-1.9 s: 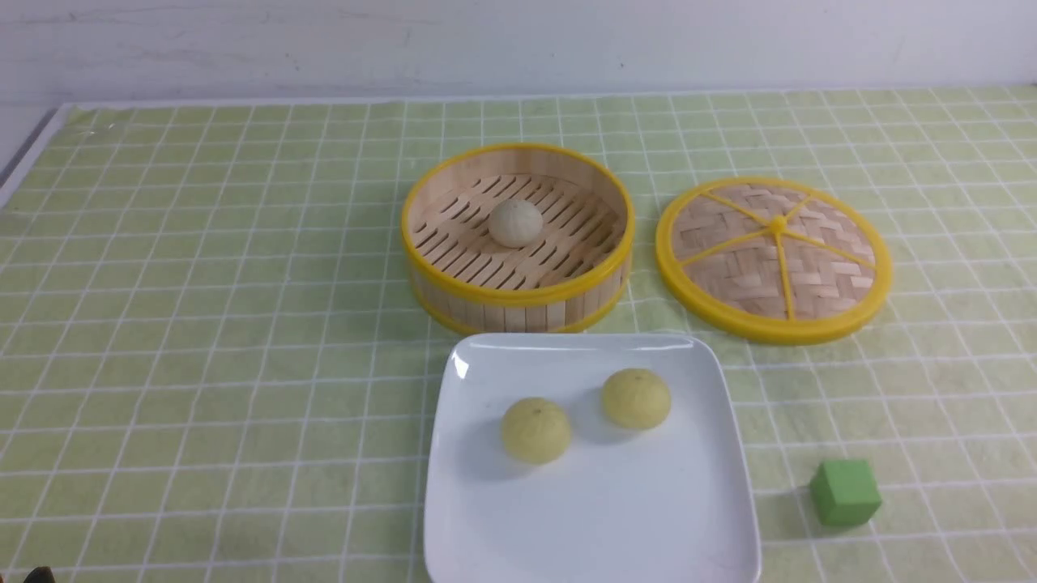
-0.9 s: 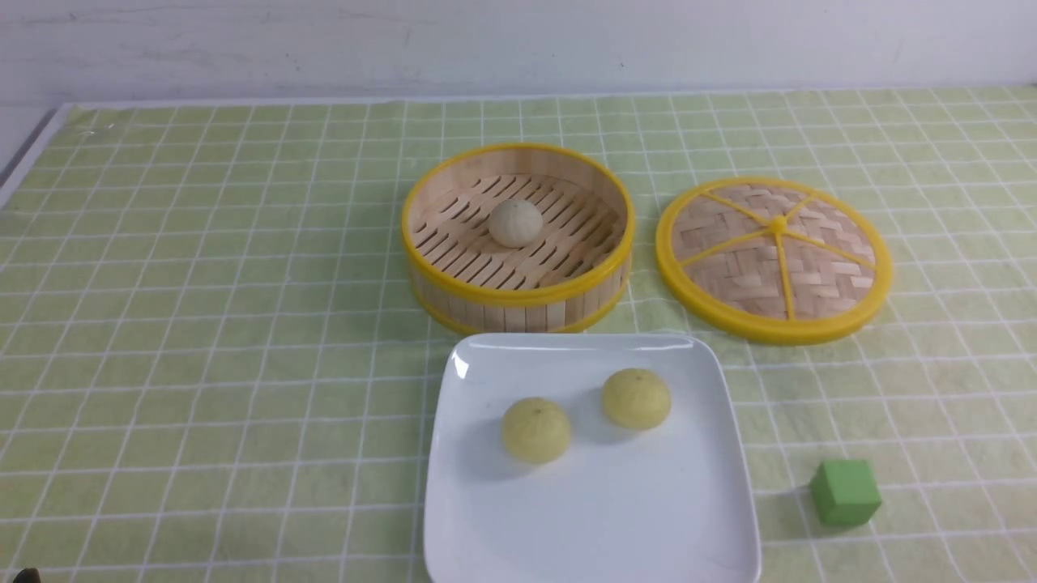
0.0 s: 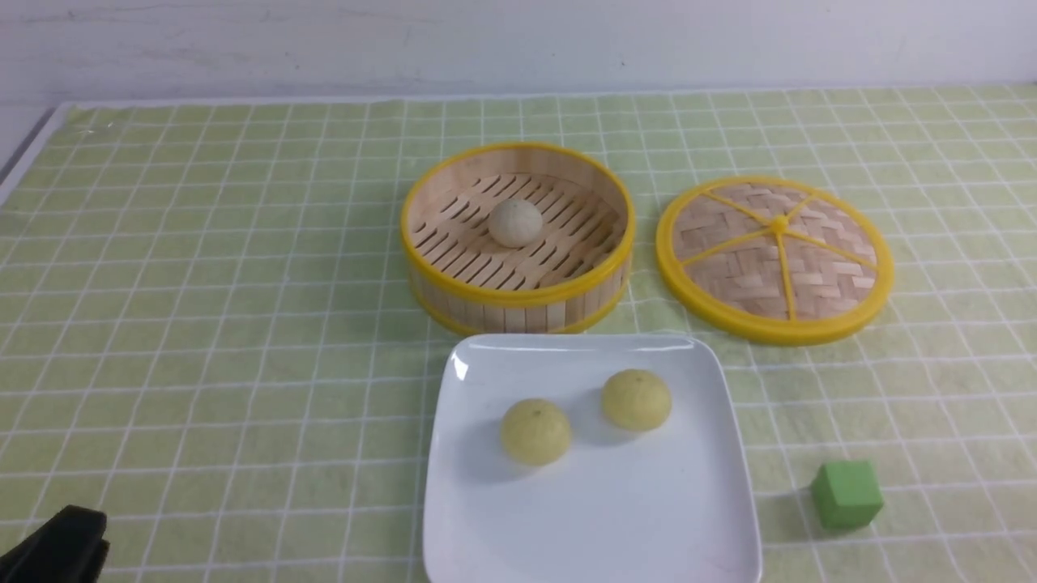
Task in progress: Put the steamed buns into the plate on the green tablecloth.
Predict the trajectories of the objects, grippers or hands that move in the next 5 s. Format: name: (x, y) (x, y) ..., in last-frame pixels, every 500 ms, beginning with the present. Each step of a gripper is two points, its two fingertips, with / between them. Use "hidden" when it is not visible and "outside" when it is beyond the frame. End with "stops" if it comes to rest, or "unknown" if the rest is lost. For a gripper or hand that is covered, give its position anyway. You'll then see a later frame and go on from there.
pale beige steamed bun: (515, 222) (515, 222) (515, 222) (515, 222) (515, 222) (515, 222) (516, 222) (521, 223) (525, 223) (559, 144) (633, 197)
robot's left gripper: (85, 544)/(83, 520) outside (177, 580)/(180, 579) (170, 580)/(183, 576) outside/(179, 579) outside outside outside outside outside outside
robot's right gripper: outside (957, 539)/(960, 539) (628, 307)/(670, 299) (536, 200)/(574, 198) (521, 239)/(551, 238) (542, 239)/(543, 239) (527, 205)/(539, 203) (512, 220)/(554, 208) (527, 234)/(546, 228) (585, 153)/(588, 152) (683, 137)/(688, 137)

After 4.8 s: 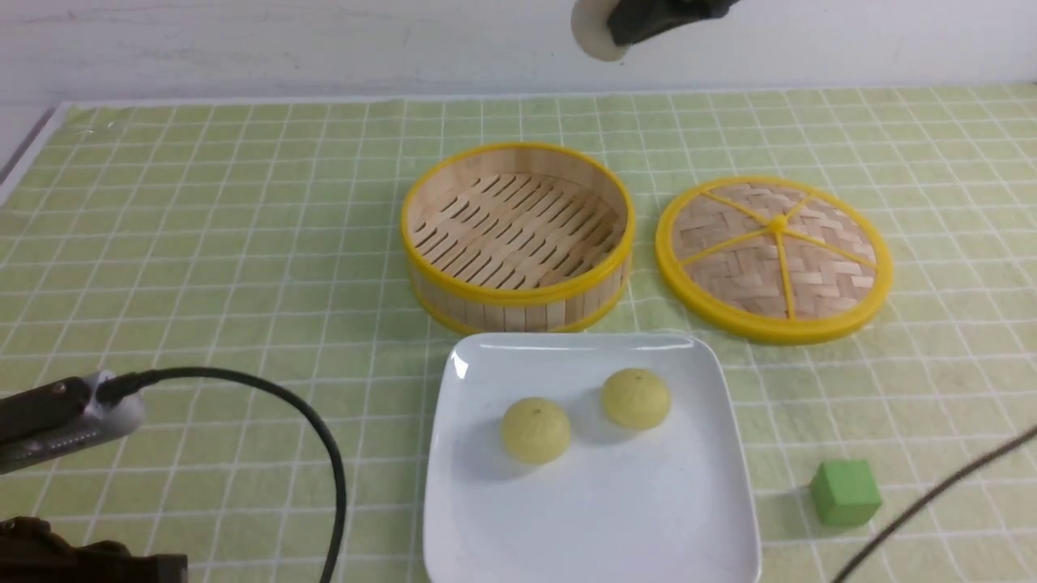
pale beige steamed bun: (604, 26) (676, 453) (673, 474) (670, 494) (668, 515) stops
robot's left gripper: outside outside (139, 581)/(171, 572) (137, 573)/(172, 563) (135, 556)/(171, 546) (135, 542)/(172, 531) (135, 538)/(172, 528) (143, 526)/(149, 524) (73, 572)/(73, 571) outside (15, 581)/(19, 581)
robot's right gripper: (622, 31)/(626, 31) (700, 464)/(704, 462) (652, 533)/(696, 511) (904, 411)/(918, 404) (1011, 383)/(1011, 383) (1004, 402)/(1004, 402) outside outside stops

